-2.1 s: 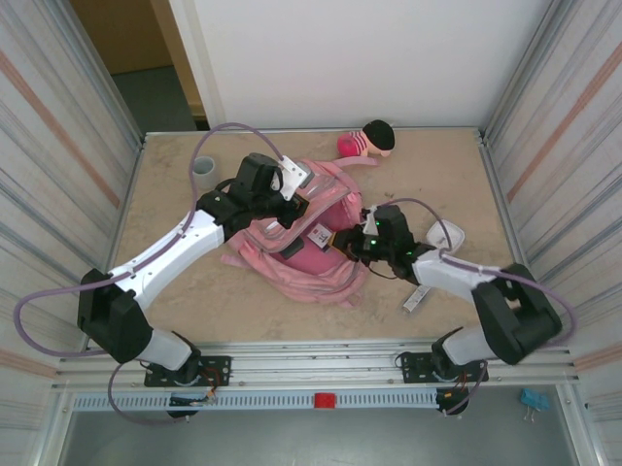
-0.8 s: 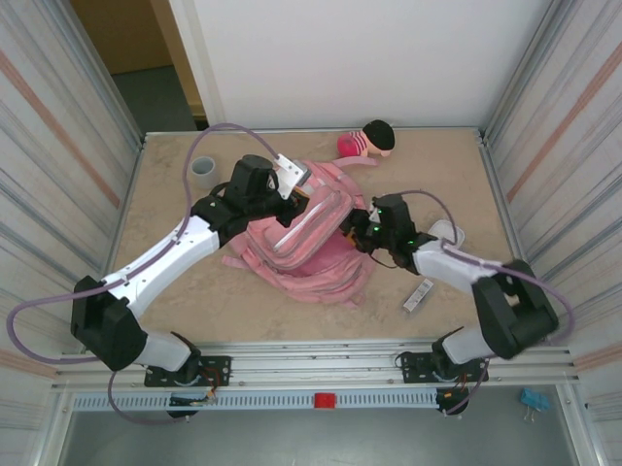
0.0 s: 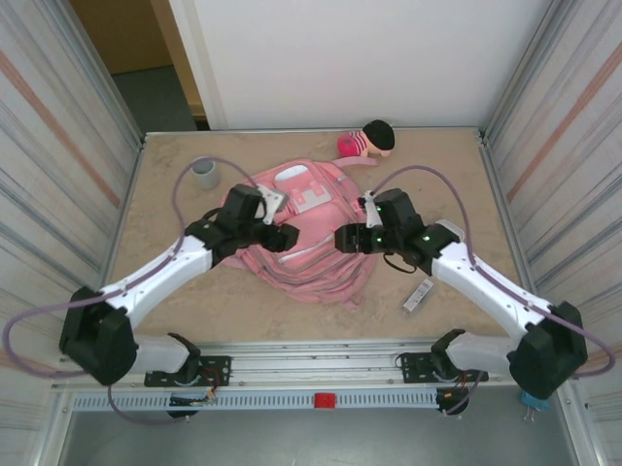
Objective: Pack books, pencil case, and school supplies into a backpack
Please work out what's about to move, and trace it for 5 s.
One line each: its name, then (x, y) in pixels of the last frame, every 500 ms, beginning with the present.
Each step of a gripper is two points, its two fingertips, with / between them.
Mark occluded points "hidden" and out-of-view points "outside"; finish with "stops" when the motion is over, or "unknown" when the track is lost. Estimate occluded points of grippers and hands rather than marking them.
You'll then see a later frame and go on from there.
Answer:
robot's left gripper: (277, 224)/(298, 233) (244, 262)/(262, 255) (249, 273)/(266, 264) (261, 272)/(273, 268) (259, 274)/(275, 272) (264, 269)/(274, 269) (271, 277)/(272, 277) (269, 277)/(269, 277) (268, 276)/(268, 276) (274, 277)/(275, 277) (304, 271)/(312, 278)
robot's right gripper: (336, 239)/(356, 238) (300, 269)/(314, 249) (303, 277)/(309, 253) (307, 280)/(312, 257) (309, 281)/(314, 258) (311, 283)/(317, 261) (311, 278)/(319, 258) (304, 284)/(312, 260) (302, 278)/(308, 253) (298, 261)/(299, 258) (302, 246)/(304, 243)

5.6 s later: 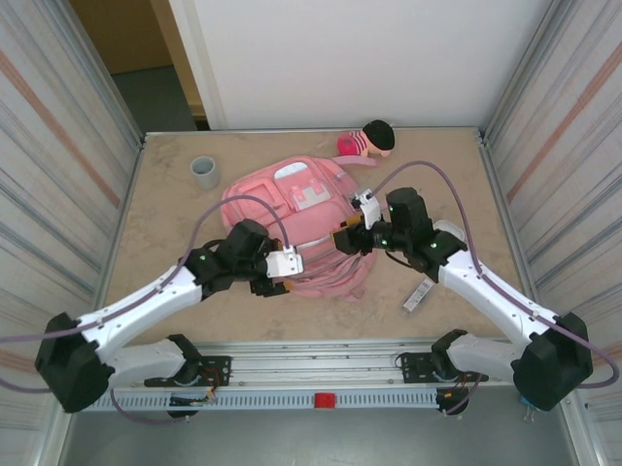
robot's left gripper: (285, 254)/(289, 282) (287, 241)/(289, 272) (293, 252)/(294, 265) (295, 243)/(296, 245) (295, 240)/(296, 243) (295, 240)/(295, 242) (282, 240)/(283, 242) stops
robot's right gripper: (330, 235)/(340, 227) (335, 251)/(345, 246) (332, 253)/(343, 249) (316, 275)/(329, 271) (307, 270)/(316, 267) (315, 264)/(315, 264) (336, 261)/(337, 261) (306, 273)/(318, 267) (303, 264)/(310, 260) (307, 264)/(309, 263) (311, 265)/(311, 264)

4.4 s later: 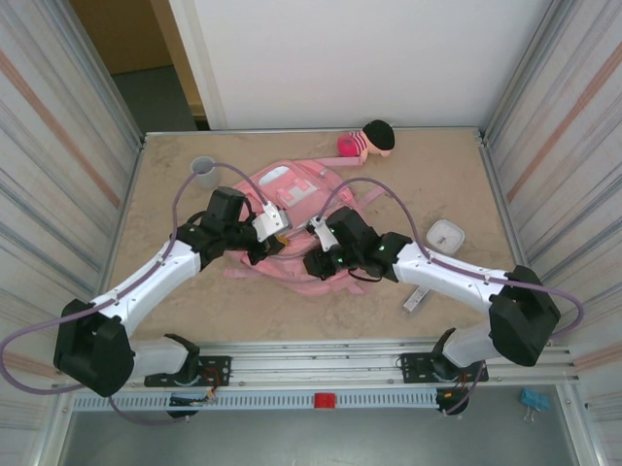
pink backpack: (296, 226) (296, 226) (294, 225) (294, 225) (294, 224) (294, 224) (294, 225) (293, 232) (292, 238) (290, 239) (286, 242)
robot's left gripper: (287, 239)/(288, 241) (286, 239)/(287, 241) (291, 245)/(295, 268) (298, 252)/(301, 267) (301, 262)/(301, 263) (300, 262)/(300, 263) (299, 260)/(299, 261) (288, 262)/(288, 264) (289, 252)/(296, 279) (303, 264)/(303, 267) (280, 260)/(282, 271)
robot's right gripper: (305, 265)/(309, 263) (311, 264)/(312, 263) (311, 269)/(312, 268) (312, 269)/(312, 268) (313, 269)/(313, 269) (304, 269)/(311, 267) (314, 266)/(315, 266) (331, 260)/(332, 259) (315, 279)/(316, 279) (318, 272)/(319, 272) (329, 267)/(329, 267)

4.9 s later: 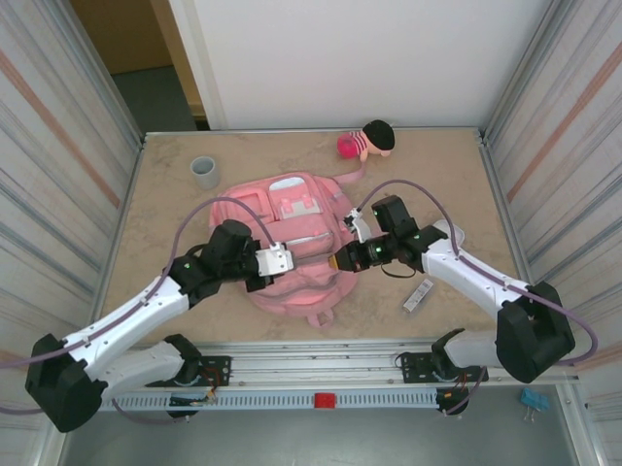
pink backpack: (286, 242) (285, 244) (285, 247) (285, 251) (284, 251) (293, 253) stops
robot's left gripper: (285, 262)/(286, 265) (302, 251)/(307, 278) (313, 261)/(313, 264) (301, 262)/(301, 264) (298, 263)/(298, 266) (285, 248)/(291, 276) (286, 254)/(290, 287) (279, 268)/(281, 282) (277, 268)/(277, 270) (278, 264)/(279, 266) (278, 263)/(278, 264)
robot's right gripper: (332, 264)/(333, 264) (324, 270)/(325, 270) (329, 266)/(330, 266) (346, 241)/(346, 241) (345, 235)/(345, 235) (359, 209)/(371, 210) (357, 237)/(370, 236) (353, 236)/(366, 234) (334, 234)/(347, 232) (314, 235)/(322, 234) (322, 249)/(326, 248)

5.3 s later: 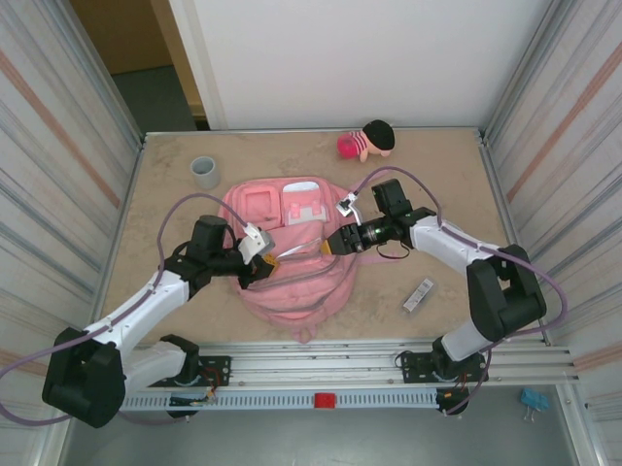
robot's left gripper: (278, 262)/(279, 264) (278, 262)/(279, 264) (278, 262)/(278, 263) (277, 261)/(278, 262) (273, 257)/(274, 258) (278, 257)/(278, 258) (278, 254)/(279, 255) (279, 254)/(279, 255) (278, 254)/(279, 256) (277, 242)/(286, 256) (270, 269)/(284, 268)
robot's right gripper: (321, 250)/(327, 248) (326, 250)/(328, 249) (326, 249)/(328, 249) (324, 248)/(325, 248) (319, 259)/(319, 259) (297, 267)/(298, 267) (312, 239)/(322, 244) (320, 235)/(330, 249) (311, 234)/(317, 244) (312, 240)/(313, 242) (308, 241)/(309, 243)

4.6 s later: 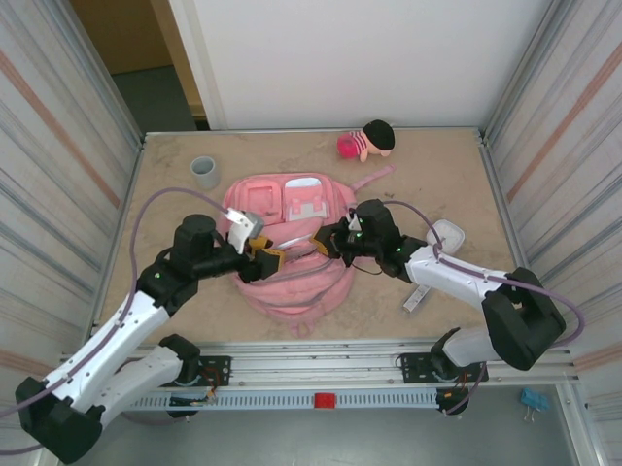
pink backpack: (291, 247) (289, 247) (287, 246) (285, 246) (285, 246) (294, 245) (304, 246) (306, 247) stops
robot's left gripper: (273, 243)/(284, 256) (272, 272)/(286, 271) (279, 273)/(298, 274) (285, 266)/(297, 270) (286, 263)/(290, 264) (263, 267)/(264, 267) (273, 265)/(273, 265) (283, 270)/(284, 270) (283, 268)/(283, 268) (269, 261)/(269, 262) (266, 249)/(269, 250)
robot's right gripper: (311, 240)/(312, 243) (307, 241)/(308, 244) (302, 244)/(304, 246) (301, 243)/(302, 245) (301, 242)/(302, 245) (323, 235)/(324, 238) (340, 213)/(350, 216) (294, 253)/(299, 235) (292, 264)/(292, 254) (297, 261)/(297, 259) (300, 254)/(299, 252)

